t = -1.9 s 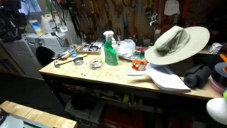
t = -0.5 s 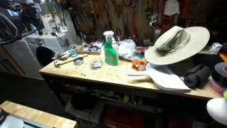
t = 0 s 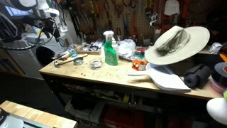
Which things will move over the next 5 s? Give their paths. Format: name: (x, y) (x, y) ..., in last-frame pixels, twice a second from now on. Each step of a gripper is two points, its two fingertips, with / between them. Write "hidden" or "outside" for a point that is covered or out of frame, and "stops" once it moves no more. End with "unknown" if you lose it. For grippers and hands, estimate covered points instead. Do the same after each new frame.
small teal glass jar: (73, 53) (73, 53) (73, 53) (73, 53) (73, 53) (73, 53) (73, 53) (73, 52) (73, 46) (78, 45) (82, 50)
gripper: (58, 42)/(50, 38) (68, 46)/(60, 43) (69, 46)/(61, 43) (73, 49)/(65, 46) (77, 51)/(70, 49) (78, 53)/(73, 51) (78, 54)/(75, 52) (76, 53)/(76, 53) (76, 49)/(75, 49) (82, 49)/(81, 49) (86, 53)/(85, 52)

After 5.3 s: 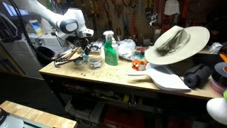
gripper: (88, 55)/(87, 55) (91, 57)/(90, 56) (92, 56)/(88, 54) (87, 51)/(79, 49) (78, 54)/(68, 55) (77, 55)/(67, 56) (77, 58)/(67, 60) (75, 60)/(68, 61) (74, 60)/(71, 61) (75, 61)/(72, 61) (74, 61)/(74, 61)

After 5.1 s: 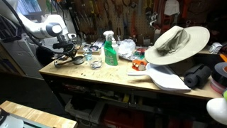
round metal tin: (79, 60) (75, 55) (73, 50) (76, 46) (80, 47) (82, 47) (82, 46) (83, 46) stops
gripper: (74, 60)/(74, 60) (70, 56)/(70, 56) (68, 50)/(68, 50) (70, 45)/(70, 45) (74, 45)/(74, 45) (77, 45)/(76, 45) (77, 44)/(76, 43) (76, 43)/(76, 43) (76, 43)/(76, 43) (76, 42)/(76, 42) (76, 40)/(76, 40)

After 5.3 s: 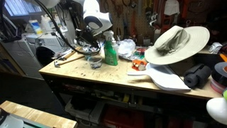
gripper: (76, 40)/(76, 40) (76, 40)/(76, 40) (76, 40)/(75, 40) (74, 40)/(74, 40) (76, 41)/(75, 41) (77, 42)/(77, 42) (78, 41)/(78, 41) (78, 38)/(78, 38) (78, 37)/(78, 37) (77, 36)/(77, 36) (76, 35)/(76, 35)

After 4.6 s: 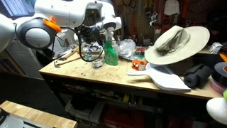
gripper: (77, 36)/(76, 35) (76, 35)/(76, 34) (76, 34)/(75, 34) (74, 33)/(74, 33) (74, 33)/(74, 33) (75, 33)/(74, 33) (74, 33)/(74, 32) (75, 32)/(75, 32) (76, 32)/(76, 32) (74, 30)/(74, 30) (74, 29)/(74, 28)

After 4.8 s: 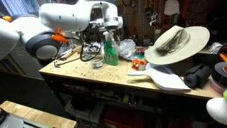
round metal tin: (86, 48) (87, 48) (87, 48) (87, 48) (86, 48) (83, 43) (81, 41) (81, 43) (81, 46) (79, 50) (76, 51)
gripper: (74, 29)/(74, 29) (74, 27)/(73, 27) (75, 27)/(75, 27) (76, 28)/(76, 27) (75, 30)/(75, 29) (72, 31)/(72, 31) (74, 36)/(74, 36) (77, 41)/(77, 41) (77, 45)/(77, 45) (73, 50)/(73, 50) (71, 54)/(70, 54)

